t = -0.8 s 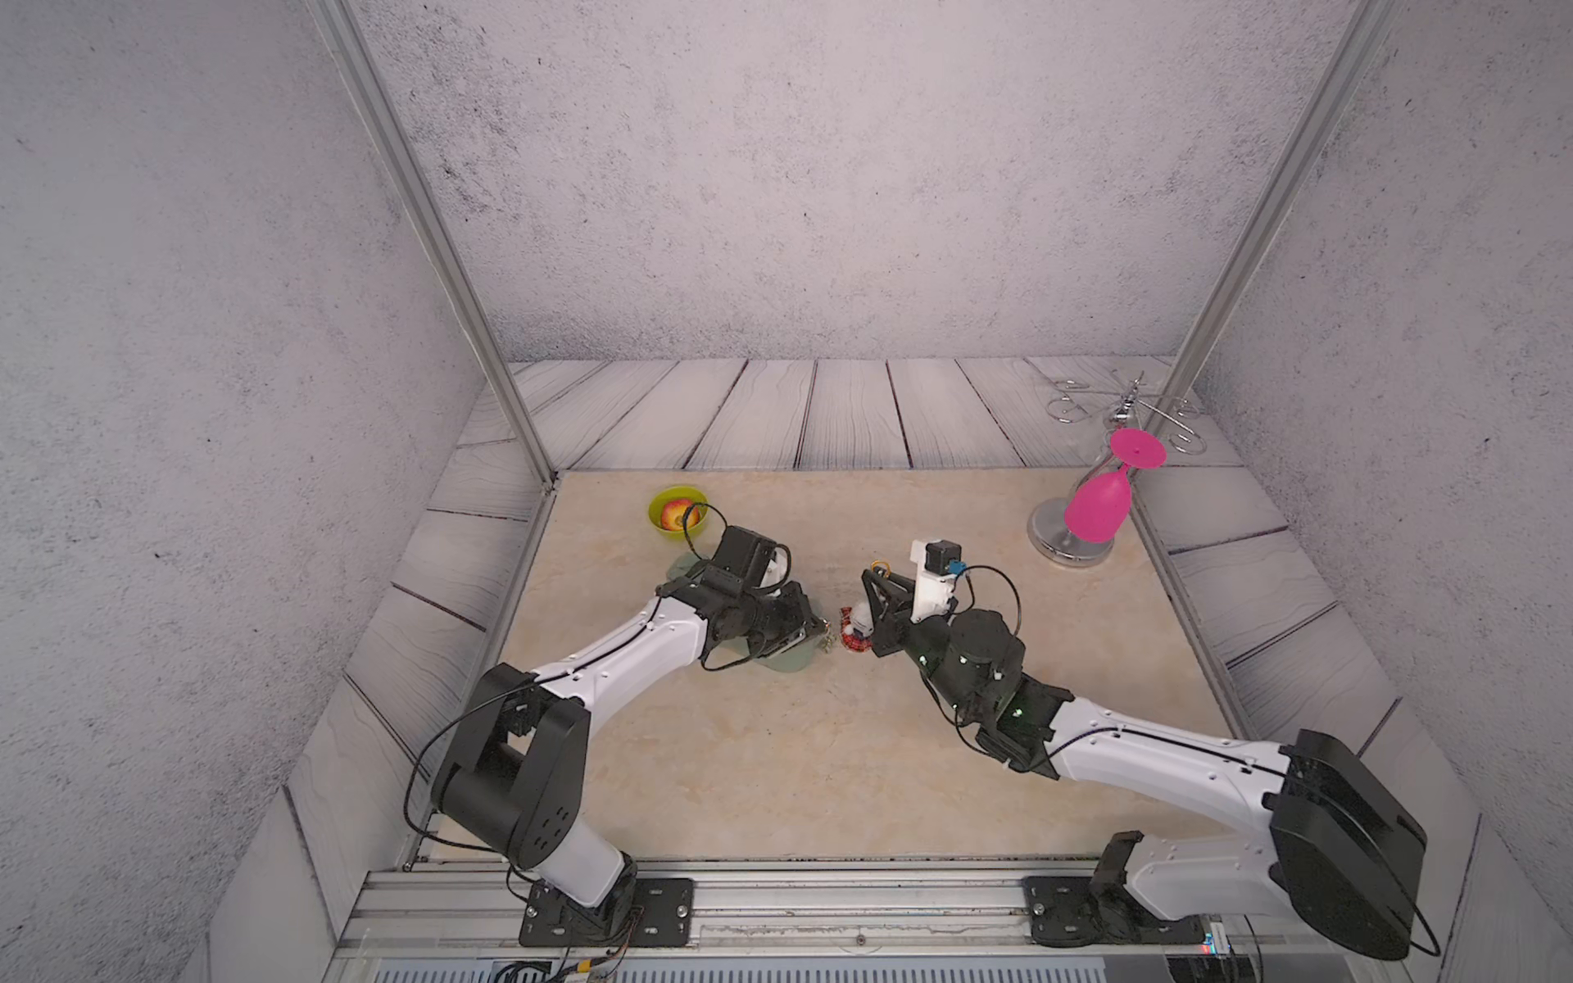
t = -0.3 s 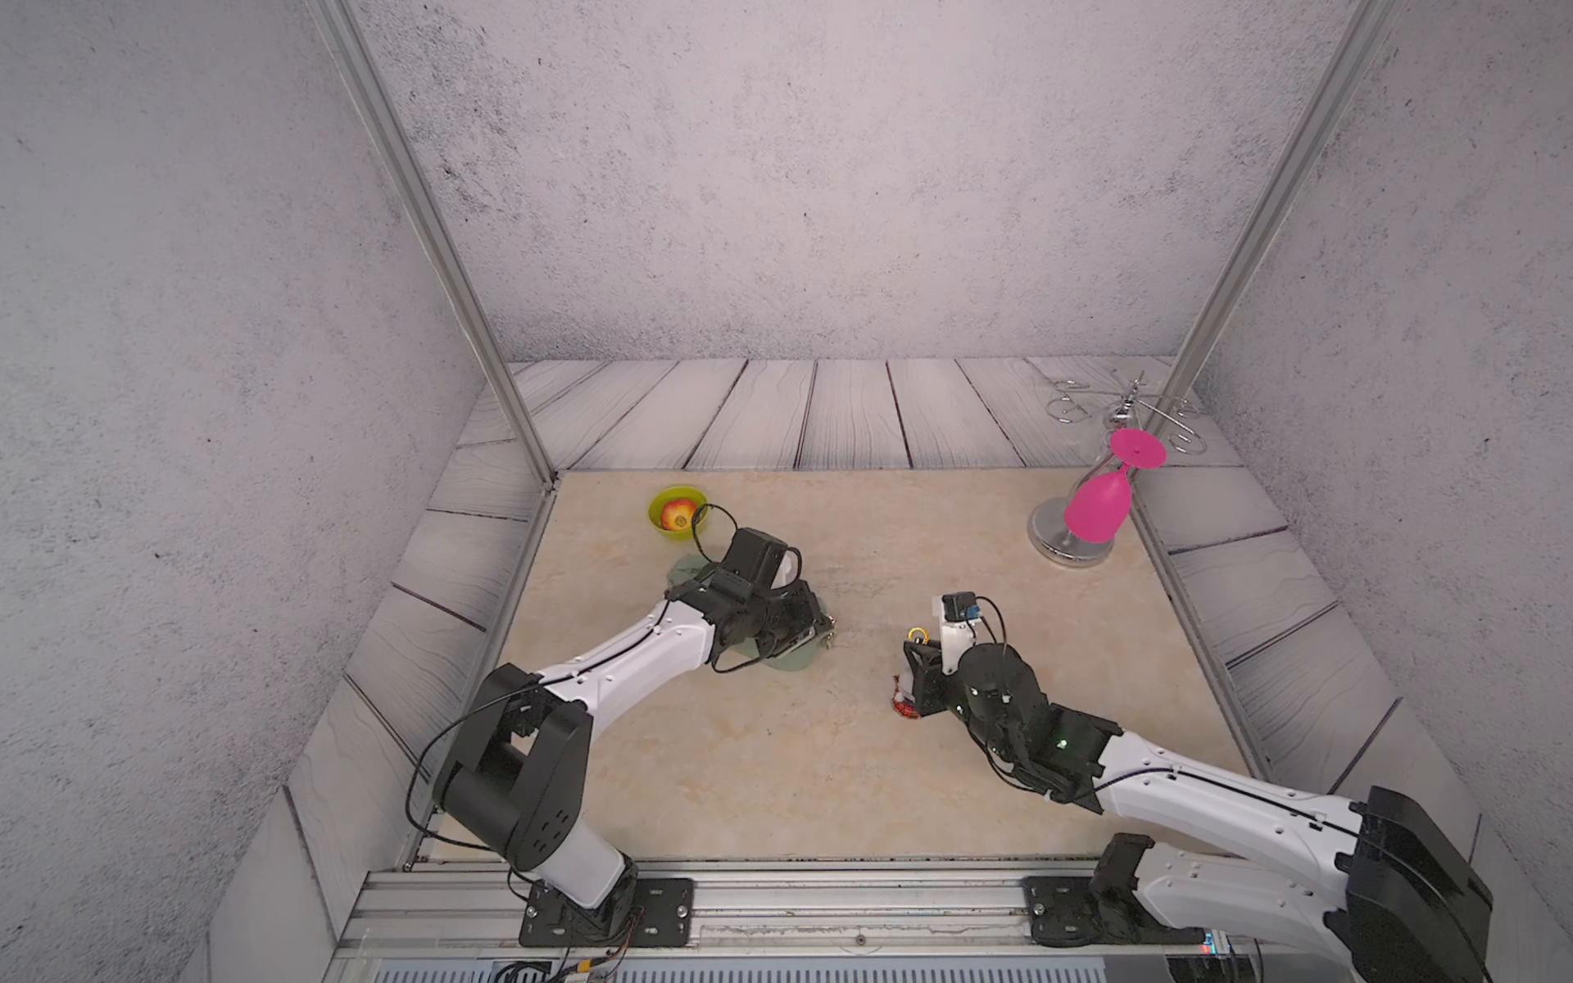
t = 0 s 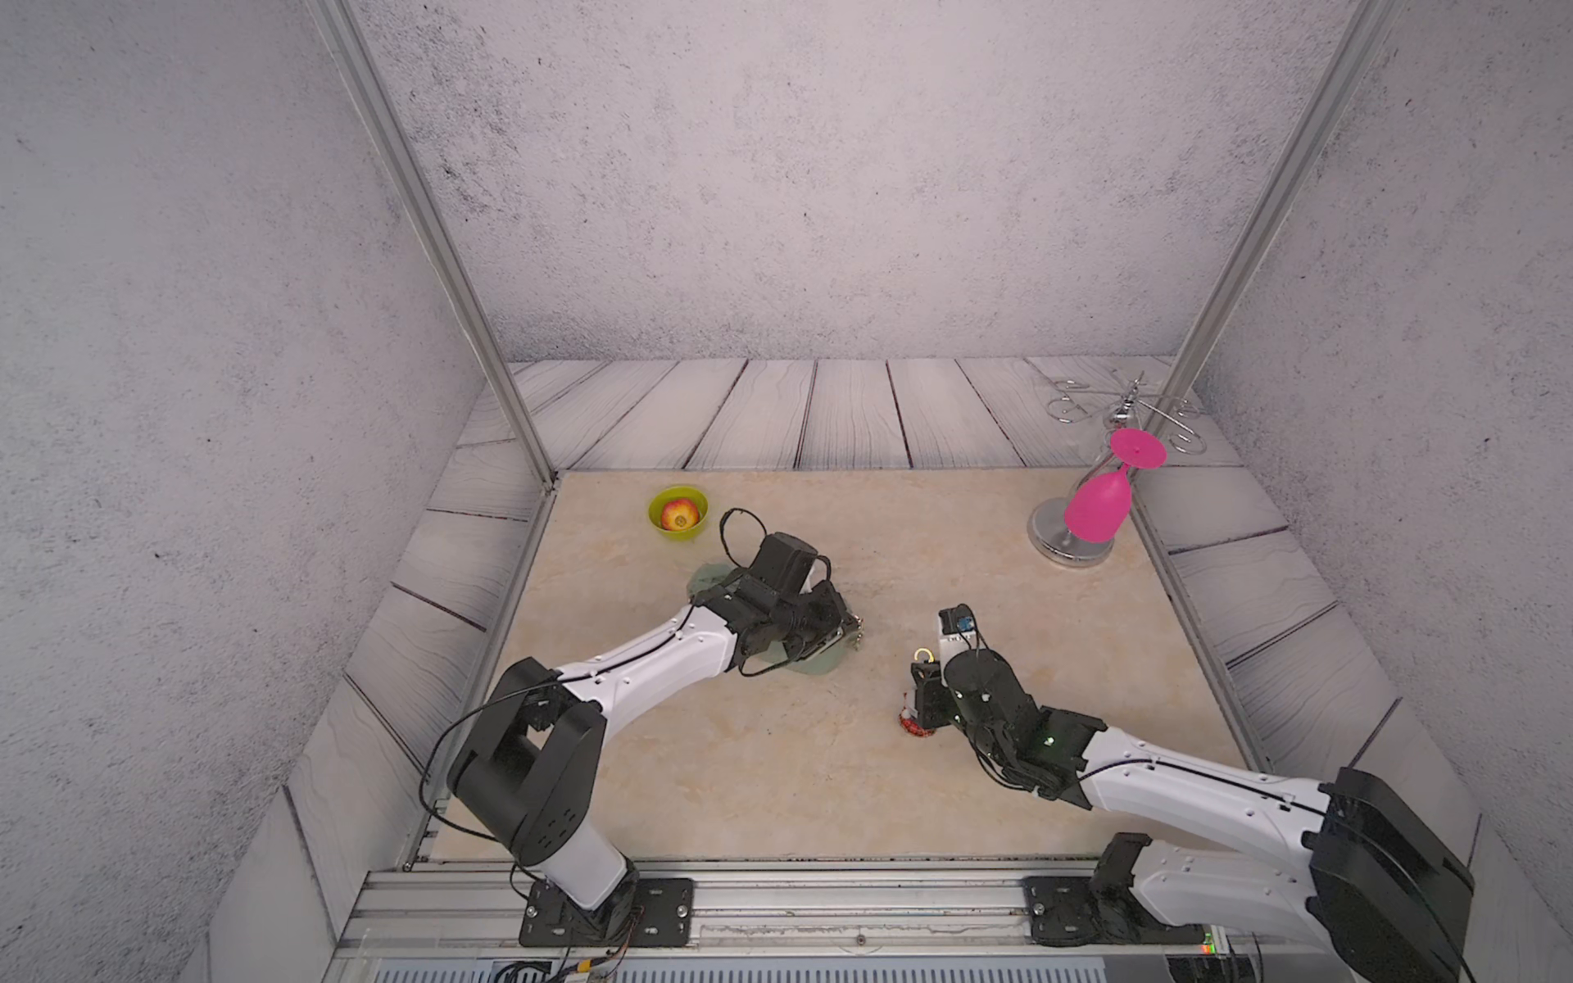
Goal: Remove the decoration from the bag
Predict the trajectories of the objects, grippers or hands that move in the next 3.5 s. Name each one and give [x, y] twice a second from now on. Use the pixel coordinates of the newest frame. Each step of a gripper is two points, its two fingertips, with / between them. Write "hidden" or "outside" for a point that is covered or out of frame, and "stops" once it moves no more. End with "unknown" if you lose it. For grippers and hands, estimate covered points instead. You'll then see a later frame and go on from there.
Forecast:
red and white keychain charm: [917, 703] [915, 684] [910, 670] stops
robot's left gripper: [853, 626]/[855, 625] [859, 619]/[864, 616] [849, 622]/[879, 600] [828, 550]/[878, 525] [675, 524]/[743, 510] [589, 559]/[662, 544] [571, 605]/[638, 594] [585, 612]/[647, 602]
robot's right gripper: [914, 667]/[925, 665] [906, 642]/[920, 642] [891, 628]/[919, 630] [907, 593]/[959, 598] [991, 556]/[1059, 564] [1045, 575]/[1114, 592] [1062, 608]/[1129, 628] [1053, 614]/[1116, 629]

